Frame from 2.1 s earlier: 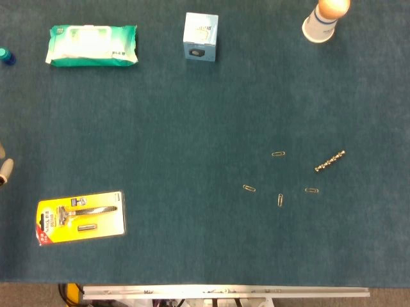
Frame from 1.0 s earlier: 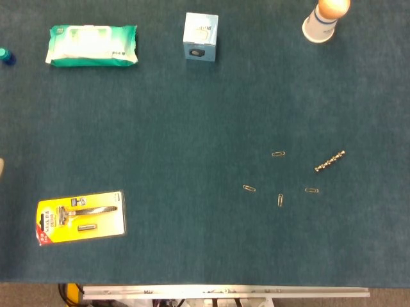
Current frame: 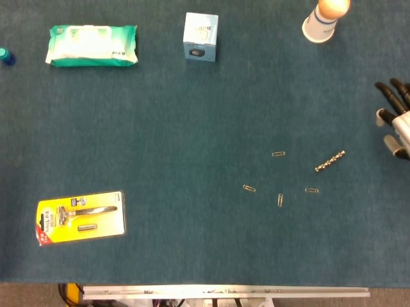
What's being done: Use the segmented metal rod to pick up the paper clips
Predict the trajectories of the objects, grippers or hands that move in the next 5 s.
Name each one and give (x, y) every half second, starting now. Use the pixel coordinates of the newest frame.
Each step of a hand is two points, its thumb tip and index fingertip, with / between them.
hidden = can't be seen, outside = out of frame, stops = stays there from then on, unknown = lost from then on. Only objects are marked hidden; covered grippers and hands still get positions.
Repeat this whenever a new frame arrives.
right robot hand: (387, 138)/(380, 123) (374, 148)/(367, 135) (365, 155)/(357, 143) (361, 156)/(353, 145) (361, 152)/(355, 143) (354, 155)/(348, 148) (350, 158)/(344, 150) (346, 159)/(339, 149) (343, 160)/(335, 149) (341, 160)/(335, 151) (341, 160)/(337, 154)

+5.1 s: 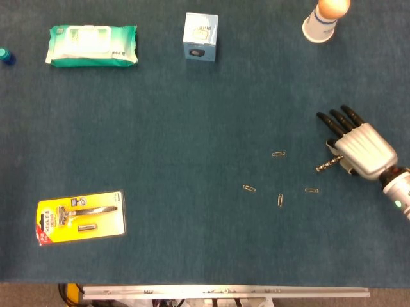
segmented metal rod: (331, 162) (330, 163) (330, 166) (329, 171) (328, 178) (327, 185) (322, 189) (306, 192) (296, 192) (292, 193) (292, 186)
metal paper clip: (312, 191) (312, 191) (312, 191) (312, 191) (312, 191) (312, 191) (308, 191) (294, 194) (285, 194) (281, 194) (280, 188)
right robot hand: (341, 161)/(337, 154) (341, 160)/(338, 154) (341, 164)/(338, 158) (340, 172)/(335, 167) (338, 181)/(333, 176) (337, 189)/(332, 184) (331, 193)/(326, 188) (317, 196)/(311, 190) (307, 196)/(301, 190) (303, 196)/(297, 191) (303, 190)/(297, 184)

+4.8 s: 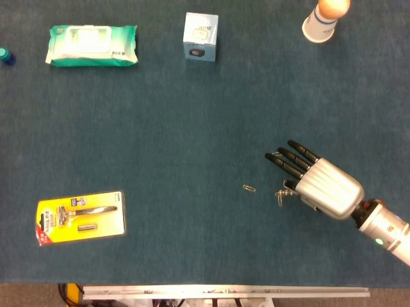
segmented metal rod: (291, 193) (294, 176) (295, 158) (296, 151) (295, 150) (293, 152) (294, 151) (302, 149) (317, 146) (322, 146) (335, 146)
metal paper clip: (279, 194) (282, 177) (283, 159) (283, 152) (283, 150) (281, 152) (282, 152) (290, 149) (304, 146) (309, 146) (320, 148)
metal paper clip: (280, 200) (282, 182) (282, 165) (283, 158) (283, 156) (281, 158) (282, 157) (291, 155) (304, 152) (309, 152) (322, 153)
metal paper clip: (278, 153) (278, 153) (278, 153) (278, 153) (278, 153) (278, 153) (279, 151) (288, 148) (302, 145) (307, 145) (318, 146)
right robot hand: (302, 196)/(295, 191) (305, 180)/(299, 175) (306, 163)/(300, 157) (306, 156)/(301, 150) (305, 155)/(300, 148) (302, 157)/(298, 150) (303, 156)/(299, 150) (312, 154)/(309, 148) (327, 152)/(324, 145) (332, 152)/(329, 145) (341, 152)/(334, 141)

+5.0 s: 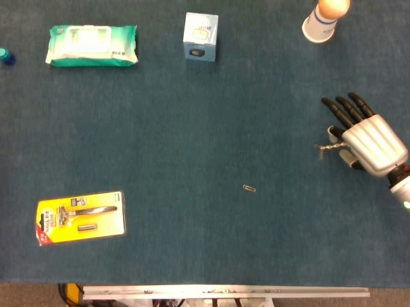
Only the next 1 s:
right robot hand: (341, 152)/(334, 141) (363, 145)/(355, 129) outside

